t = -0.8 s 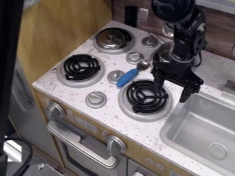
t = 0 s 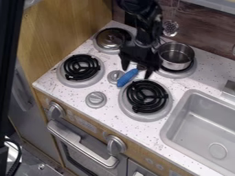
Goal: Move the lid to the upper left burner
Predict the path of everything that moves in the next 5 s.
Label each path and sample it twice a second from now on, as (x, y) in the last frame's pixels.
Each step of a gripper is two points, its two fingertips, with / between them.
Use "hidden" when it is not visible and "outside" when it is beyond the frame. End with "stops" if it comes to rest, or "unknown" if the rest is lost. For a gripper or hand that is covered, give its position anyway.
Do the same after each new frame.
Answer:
round steel lid: (111, 39) (111, 39) (111, 39) (111, 39) (111, 39) (110, 39) (120, 40) (135, 49) (148, 78) (147, 92) (151, 99)
black robot gripper: (124, 70)/(146, 78) (97, 49)/(117, 55) (89, 41)/(108, 42) (94, 40)/(114, 40) (97, 38)/(116, 40) (104, 37)/(113, 39) (117, 39)/(122, 39) (132, 47)/(137, 48) (145, 78)/(151, 80) (143, 91)/(149, 94) (147, 98)/(154, 100)

